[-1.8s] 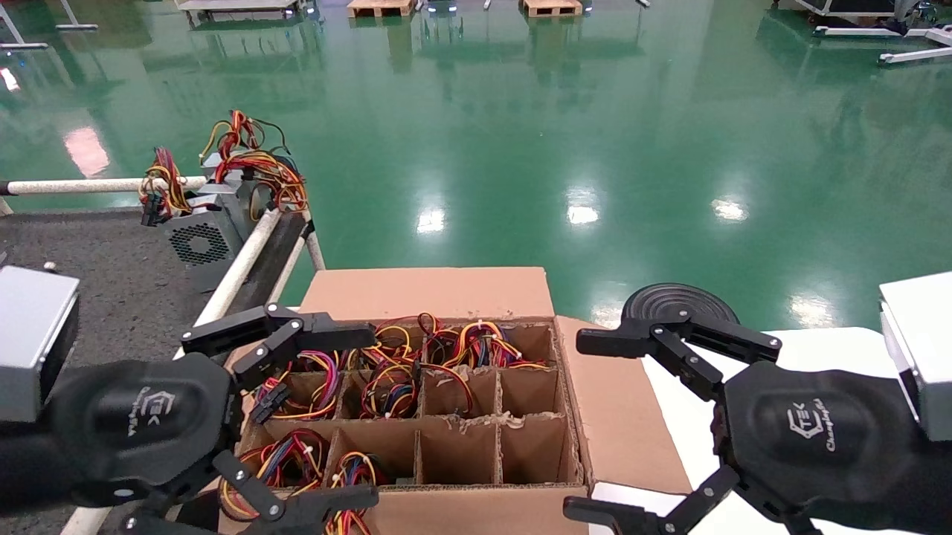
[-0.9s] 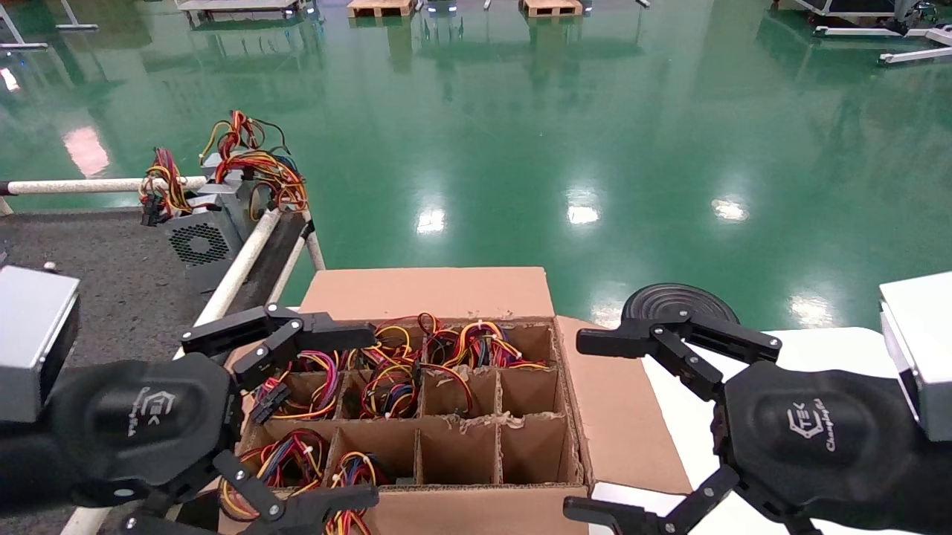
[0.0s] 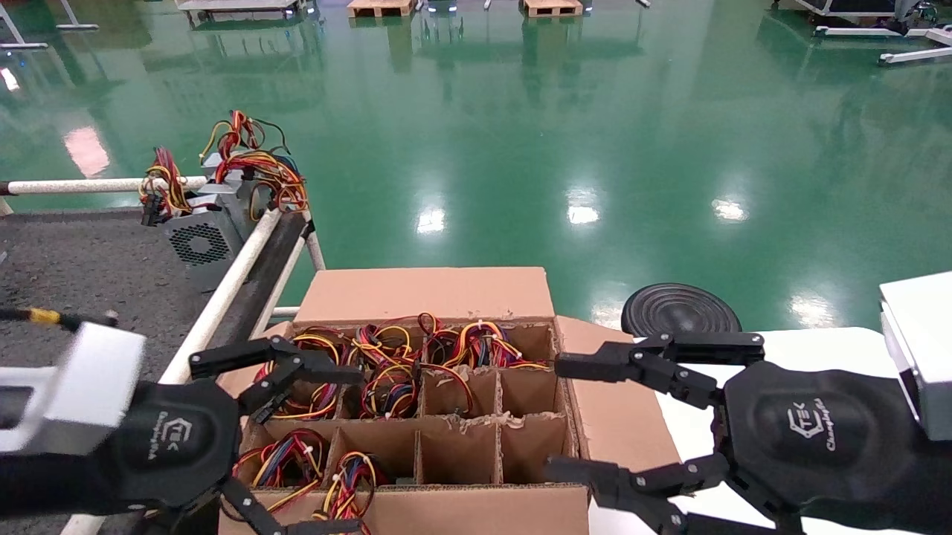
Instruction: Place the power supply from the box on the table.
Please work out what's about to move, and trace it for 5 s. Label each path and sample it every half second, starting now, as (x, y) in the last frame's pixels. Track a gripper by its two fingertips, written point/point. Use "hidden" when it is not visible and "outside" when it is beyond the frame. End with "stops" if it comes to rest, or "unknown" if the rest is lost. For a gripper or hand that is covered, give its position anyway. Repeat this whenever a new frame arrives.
robot's left gripper: (357, 517)/(362, 398) (338, 530)/(354, 420) outside/(336, 442) outside/(335, 468) outside/(339, 483) outside/(340, 493) outside/(338, 492) outside/(341, 476) (324, 531)/(355, 449) (329, 532)/(359, 451) outside/(360, 459)
robot's right gripper: (674, 517)/(673, 397) (659, 481)/(659, 420) (654, 457)/(654, 440) stops

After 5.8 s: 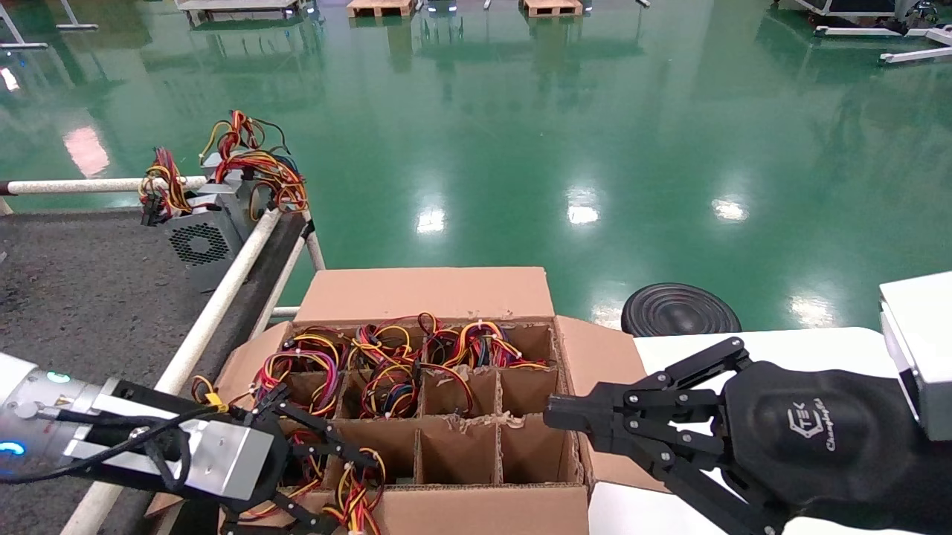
grey power supply with coloured cables: (369, 502) (371, 502) (374, 495) (377, 463) (381, 416) (389, 314) (298, 223) (212, 214) (131, 226) (65, 242) (54, 281)
robot's left gripper: (339, 533)/(361, 470) (350, 512)/(359, 482) (352, 488)/(356, 473) (356, 427)/(358, 419) (363, 339)/(364, 329) (345, 182)/(345, 170) (254, 52)/(252, 40) (136, 39)/(133, 28) (45, 64)/(42, 55) outside outside

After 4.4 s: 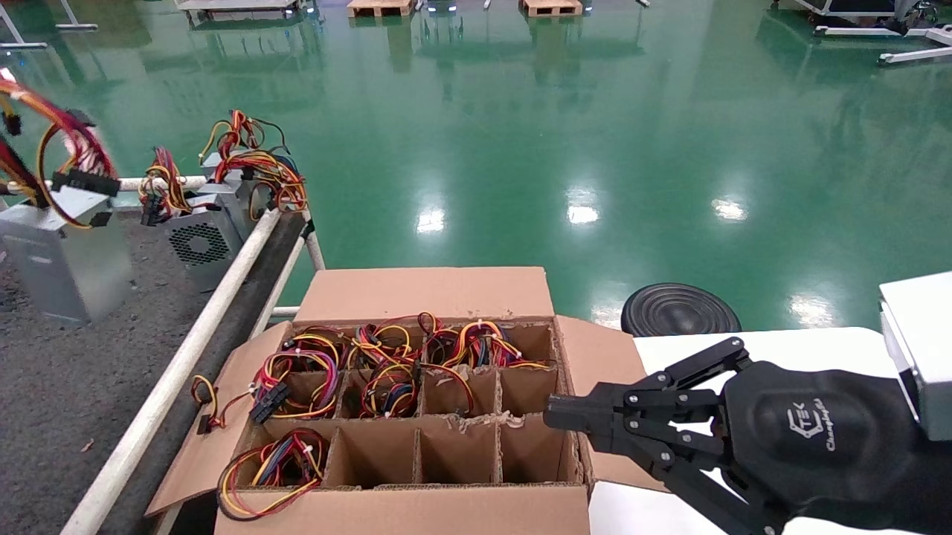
grey power supply with coloured cables: (67, 235) (56, 273) (61, 300) (74, 318) (78, 322) (75, 337) (73, 352) (71, 360) stops
robot's left gripper: outside outside outside (11, 203)/(9, 195) (15, 213)/(12, 206) (7, 242)/(5, 235) outside outside outside (2, 310)/outside (4, 327)/outside

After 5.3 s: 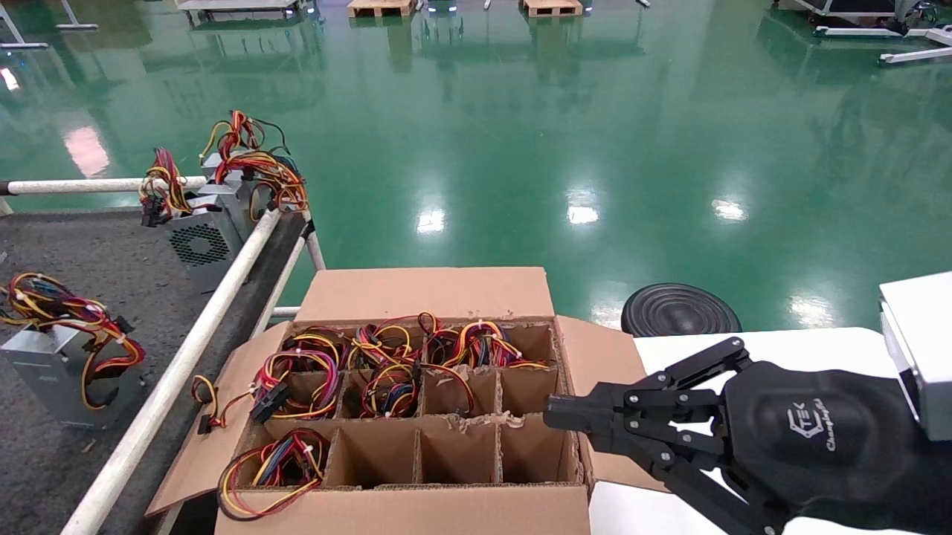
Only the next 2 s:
robot's left gripper: (3, 334)/outside (7, 349)/outside (16, 364)/outside (51, 323)/(34, 251) (133, 254)/(117, 170)

